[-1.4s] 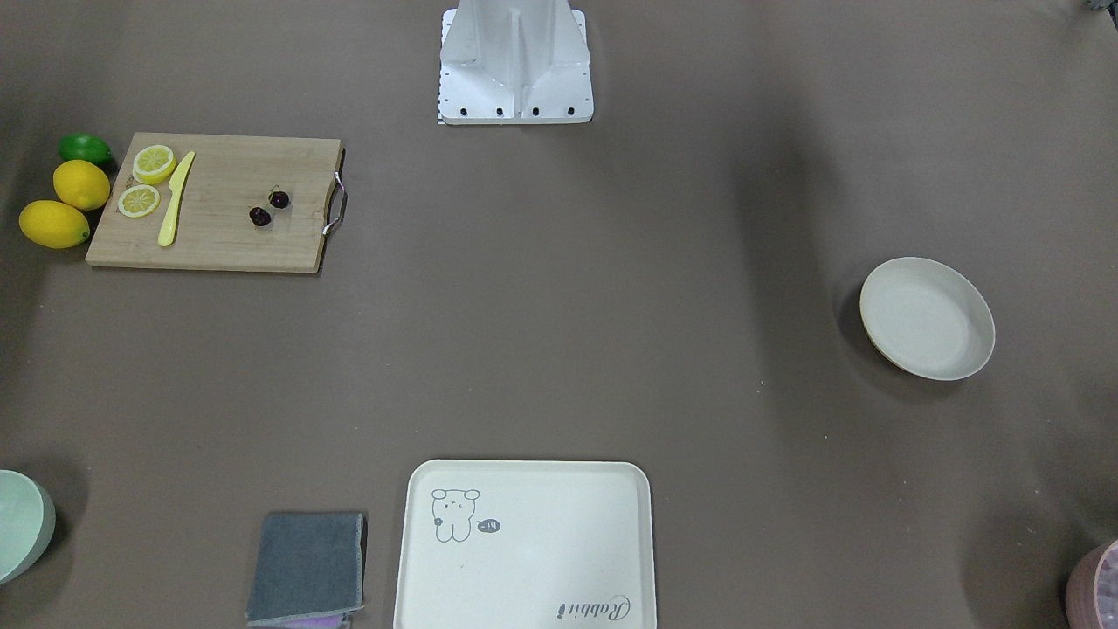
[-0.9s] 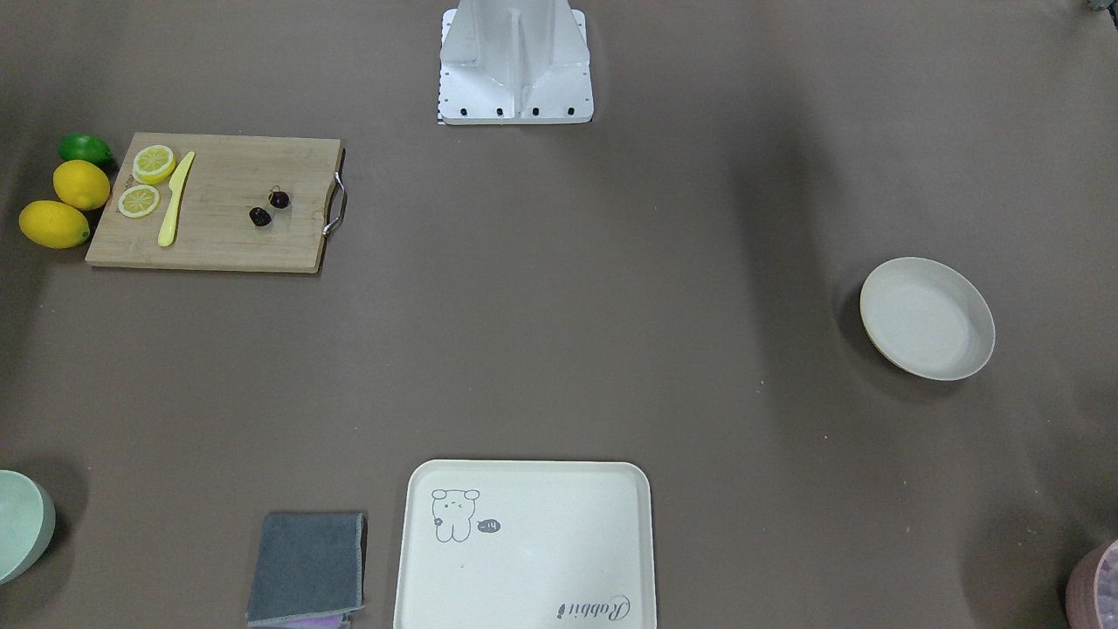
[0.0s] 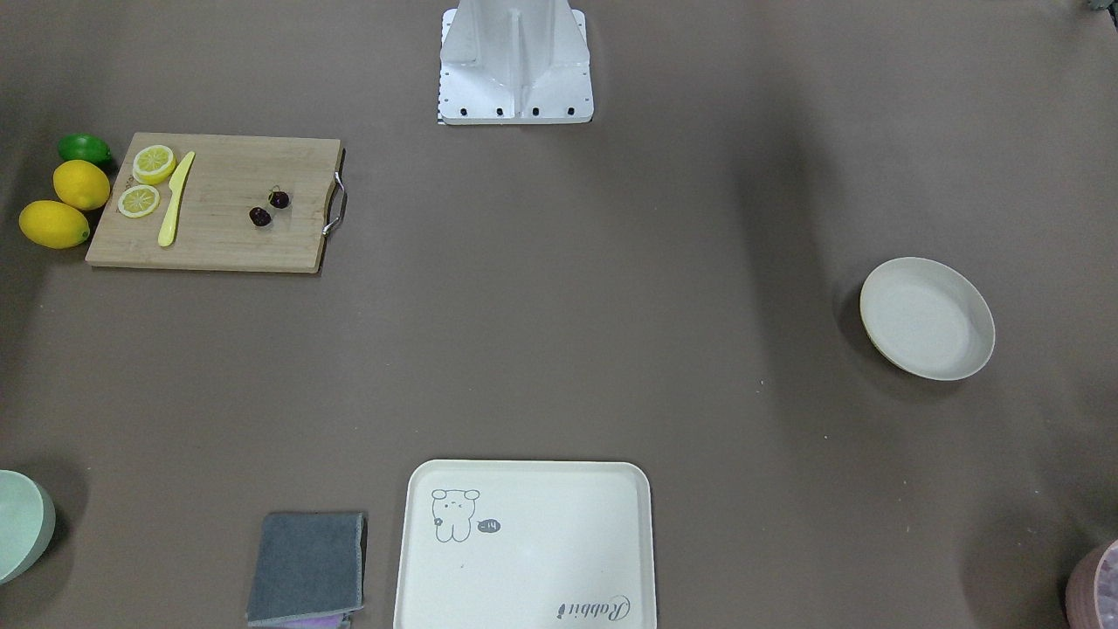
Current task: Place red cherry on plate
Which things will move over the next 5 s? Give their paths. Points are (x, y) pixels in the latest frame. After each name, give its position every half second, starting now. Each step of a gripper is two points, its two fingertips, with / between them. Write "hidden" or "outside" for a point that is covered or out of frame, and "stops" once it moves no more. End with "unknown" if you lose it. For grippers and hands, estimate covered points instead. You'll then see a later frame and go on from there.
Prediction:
robot's left gripper: outside outside outside outside outside outside outside outside/(1113, 208) outside/(1068, 250) (1065, 315)/(1009, 297) (1019, 323)/(964, 306)

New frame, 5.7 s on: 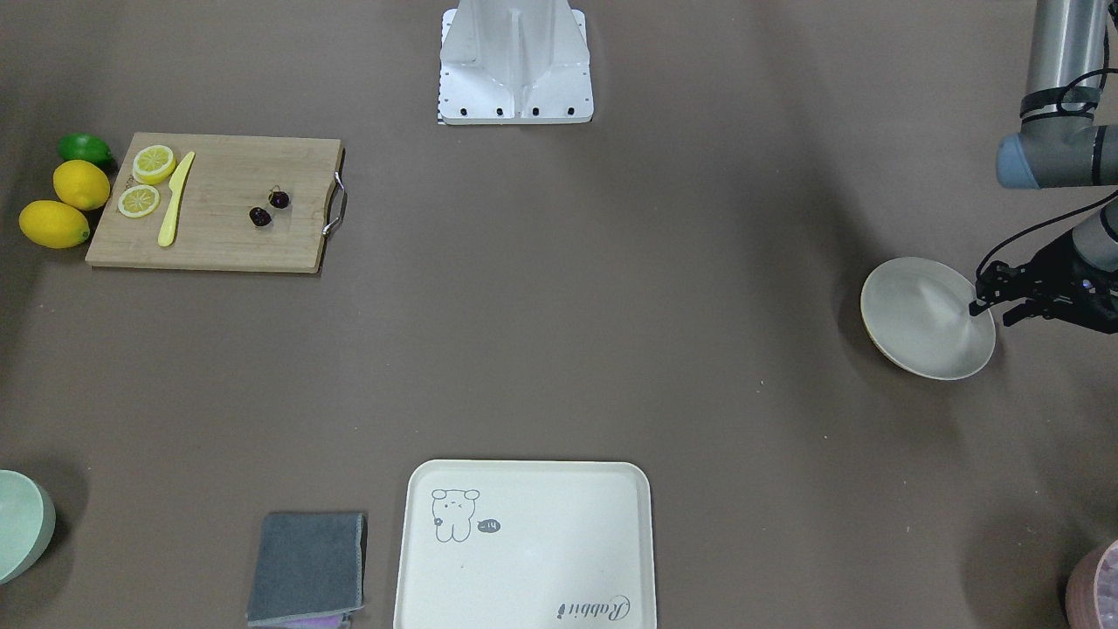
round cream plate: (928, 318) (926, 320) (924, 322) (853, 316) (692, 298) (549, 280) (519, 262) (513, 251) stops
robot's left gripper: (1002, 321)/(971, 311) (976, 317)/(972, 316) (991, 327)/(988, 326) (943, 336)/(941, 335) (737, 306)/(734, 305) (617, 277)/(615, 276) (587, 259)/(584, 259) (578, 248)/(574, 247) (626, 276)/(585, 271) (718, 321)/(660, 313) (838, 356)/(775, 343)
robot's right gripper: outside outside outside outside outside outside outside outside outside outside (15, 205)/outside

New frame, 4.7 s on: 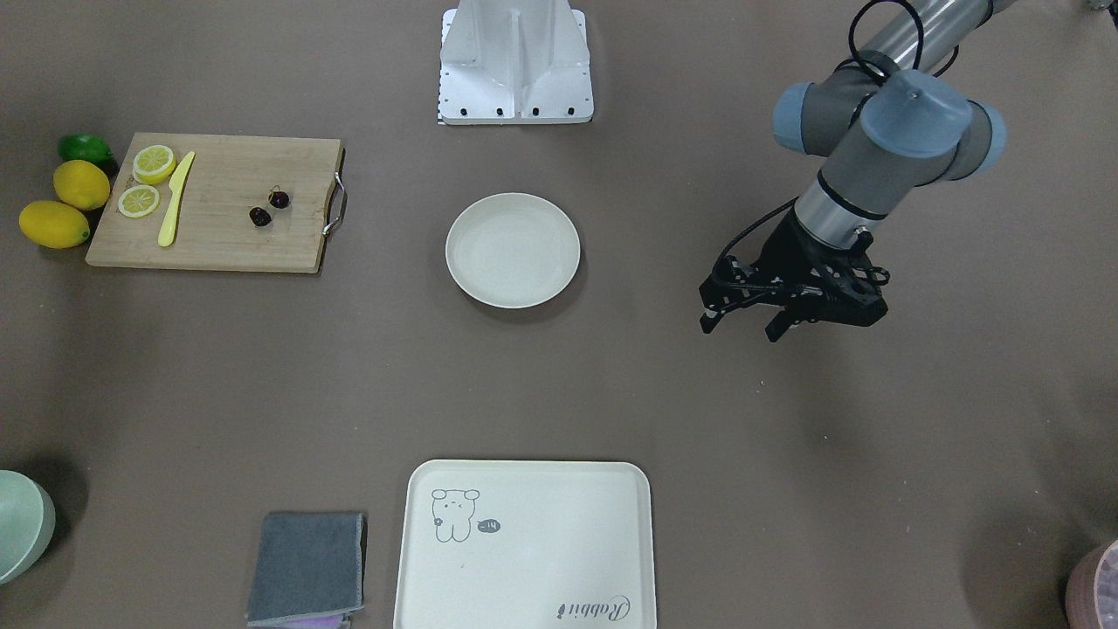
pair of dark red cherries: (269, 208) (269, 208) (269, 208) (269, 208) (269, 208) (269, 208) (292, 214) (331, 225) (376, 233) (434, 234) (491, 235)
robot's left gripper: (765, 336)/(705, 328) (885, 361)/(820, 349) (939, 357)/(872, 341) (943, 356)/(876, 339) (945, 356)/(878, 339) (947, 356)/(879, 339) (950, 356)/(882, 338) (975, 351)/(906, 333) (1041, 344)/(968, 325) (1092, 331)/(1017, 313) (1100, 330)/(1025, 313)
robot's right gripper: outside (111, 219)/(52, 207) (253, 210)/(200, 194) (291, 202)/(240, 182) (295, 208)/(245, 187) (292, 208)/(255, 192) (269, 201)/(267, 201) (272, 210)/(270, 209) (401, 226)/(399, 225) (485, 227)/(483, 227) (514, 221)/(512, 220)

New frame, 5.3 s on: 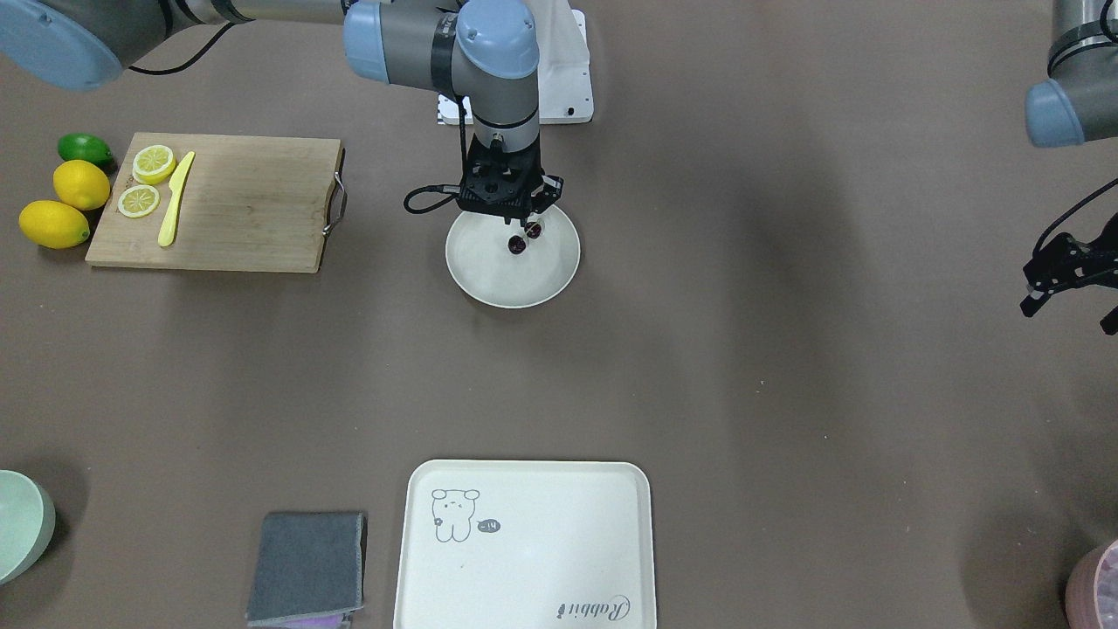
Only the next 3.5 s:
robot's left gripper: (1101, 329)/(1026, 313) (1109, 326)/(1035, 311) outside outside outside outside outside outside
robot's right gripper: (519, 226)/(507, 224) (488, 241)/(436, 232) (274, 258)/(200, 253) (15, 262)/outside outside outside outside outside

